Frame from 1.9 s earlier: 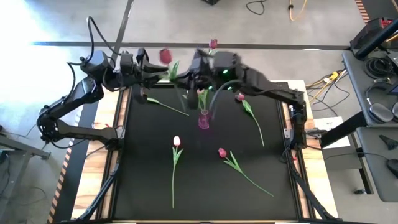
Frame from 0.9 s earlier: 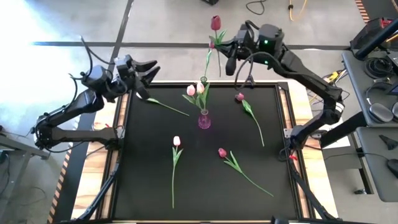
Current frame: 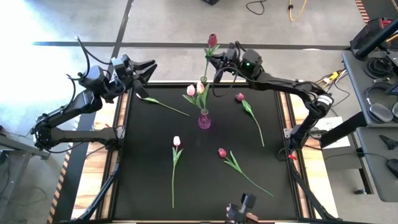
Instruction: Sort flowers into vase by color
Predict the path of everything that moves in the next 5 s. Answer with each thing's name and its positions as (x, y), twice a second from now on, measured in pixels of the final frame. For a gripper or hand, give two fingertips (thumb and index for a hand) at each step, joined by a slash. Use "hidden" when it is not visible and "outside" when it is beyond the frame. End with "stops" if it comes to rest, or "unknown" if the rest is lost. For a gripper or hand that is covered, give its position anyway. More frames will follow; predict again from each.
dark red tulip: (210, 54) (206, 57) (205, 58) (208, 66) (215, 66) (218, 64) (214, 66) stops
hand on the right: (229, 218)/(228, 208) (224, 213)/(223, 204) (224, 212)/(223, 202) (239, 220)/(240, 211) (252, 223)/(254, 217) (254, 223)/(256, 217) (242, 222)/(244, 213) (240, 222)/(241, 213) outside outside outside
robot's left gripper: (156, 62)/(157, 65) (156, 62)/(157, 65) (156, 63)/(158, 65) (160, 71)/(161, 73) (162, 85)/(163, 86) (163, 86)/(163, 86) (163, 87)/(164, 87) (162, 86)/(165, 87) (164, 93)/(166, 92) (154, 105)/(156, 103) (153, 106)/(156, 100)
robot's right gripper: (206, 55)/(206, 55) (203, 59)/(203, 59) (201, 62)/(203, 59) (205, 68)/(208, 63) (227, 60)/(231, 55) (217, 59)/(219, 57) (205, 66)/(209, 62) (209, 61)/(214, 54) (234, 50)/(236, 48) (251, 50)/(251, 49) (253, 51)/(253, 51)

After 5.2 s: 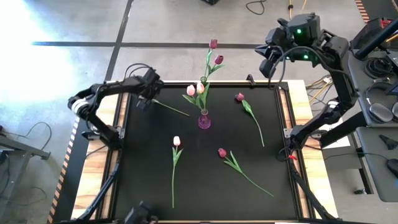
light pink tulip: (159, 103) (159, 103) (159, 103) (160, 93) (162, 83) (168, 66) (182, 46) (191, 56) (196, 66) (201, 75) (205, 83)
robot's left gripper: (154, 101)/(157, 96) (153, 101)/(157, 96) (152, 104)/(156, 99) (154, 102)/(156, 99) (156, 92)/(156, 92) (163, 52)/(163, 52) (187, 48)/(187, 48) (194, 59)/(194, 59) (199, 67)/(199, 67) (207, 77)/(207, 77) (208, 81)/(208, 81)
robot's right gripper: (255, 51)/(255, 51) (258, 51)/(258, 50) (258, 50)/(258, 49) (258, 50)/(258, 49) (259, 50)/(259, 49) (260, 46)/(260, 46) (259, 43)/(260, 43) stops

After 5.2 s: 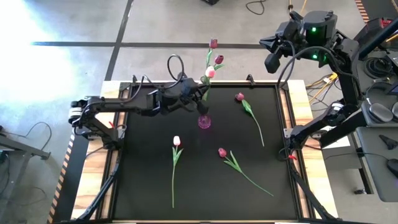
light pink tulip: (207, 86) (208, 91) (206, 97) (204, 100) stops
dark red tulip: (250, 114) (250, 114) (250, 114) (250, 114) (250, 114) (250, 114) (250, 114) (250, 114) (248, 105) (245, 90) (246, 52)
robot's left gripper: (211, 85)/(211, 85) (211, 88)/(212, 89) (206, 88)/(209, 93) (198, 90)/(201, 95) (189, 95)/(194, 102) (183, 103)/(184, 106) (173, 105)/(173, 105) (171, 104)/(171, 104) (170, 105)/(170, 105) (169, 105)/(169, 105) (167, 101)/(167, 101)
robot's right gripper: (259, 43)/(260, 42) (259, 42)/(259, 41) (258, 42)/(258, 42) (250, 44)/(251, 44) (247, 46)/(248, 45) (250, 67)/(251, 66) (246, 92)/(247, 92) (249, 106)/(253, 103) (243, 111)/(248, 108) (244, 102)/(245, 102) (245, 48)/(245, 48)

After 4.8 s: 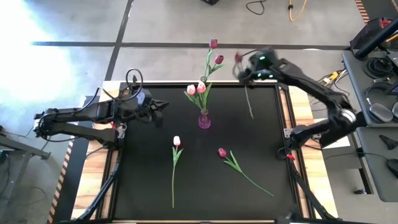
dark red tulip: (244, 81) (245, 43) (236, 43) (220, 47) (203, 50) (203, 54) (203, 60) (206, 62) (206, 65) (204, 70) (204, 72)
hand on the right: outside (275, 223)/(275, 216) outside outside (223, 206)/(222, 198) (223, 203)/(221, 197) (223, 202)/(223, 194) (229, 207)/(230, 197) (233, 212)/(233, 206) (240, 218)/(242, 213) outside
robot's left gripper: (168, 103)/(168, 103) (165, 97)/(165, 97) (164, 94)/(164, 94) (163, 94)/(163, 94) (163, 94)/(163, 94) (163, 94)/(163, 94) (163, 94)/(163, 94) (163, 95)/(163, 95) (162, 95)/(162, 95) (162, 97)/(162, 97) (160, 106)/(160, 106)
robot's right gripper: (241, 74)/(241, 74) (250, 34)/(250, 34) (239, 38)/(239, 38) (211, 42)/(211, 42) (201, 47)/(201, 47) (200, 52)/(200, 51) (200, 54)/(201, 51) (204, 56)/(206, 50) (204, 59)/(208, 52) (206, 56)/(211, 50) (216, 56)/(219, 52)

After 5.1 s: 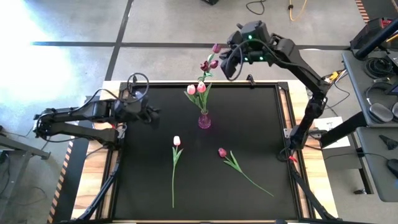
light pink tulip: (175, 164) (175, 164) (175, 164) (175, 164) (175, 164) (176, 164) (179, 153) (182, 135) (179, 117) (178, 107) (181, 108)
robot's left gripper: (161, 110)/(161, 110) (164, 129)/(164, 129) (168, 142)/(168, 142) (174, 160)/(176, 161) (169, 163)/(176, 163) (174, 162)/(178, 162) (176, 160)/(176, 160) (184, 134)/(184, 134) (179, 116)/(179, 116) (182, 112)/(182, 112) (184, 113)/(184, 113)
robot's right gripper: (220, 57)/(221, 56) (226, 81)/(226, 81) (234, 95)/(234, 95) (241, 98)/(241, 98) (241, 99)/(241, 99) (241, 99)/(241, 99) (242, 98)/(242, 98) (241, 93)/(241, 93) (221, 98)/(220, 95) (191, 110)/(190, 100) (177, 113)/(177, 102)

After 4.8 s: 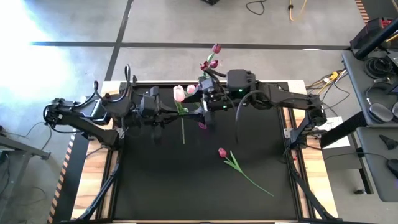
light pink tulip: (181, 109) (182, 106) (207, 88) (209, 91) (211, 94) (210, 95) (208, 96) (207, 98) (204, 101) (203, 105) (208, 106)
robot's left gripper: (184, 113)/(184, 113) (184, 111)/(185, 112) (180, 105)/(182, 112) (174, 102)/(178, 110) (170, 102)/(173, 108) (169, 102)/(172, 107) (169, 102)/(172, 107) (169, 102)/(172, 107) (169, 102)/(172, 107) (167, 107)/(169, 110) (159, 108)/(161, 110)
robot's right gripper: (181, 114)/(180, 101) (177, 106)/(177, 105) (202, 86)/(202, 86) (212, 84)/(212, 84) (207, 86)/(207, 86) (201, 90)/(201, 89) (203, 89)/(203, 88) (203, 92)/(203, 92) (200, 98)/(200, 98) (199, 102)/(202, 95) (203, 100)/(207, 92)

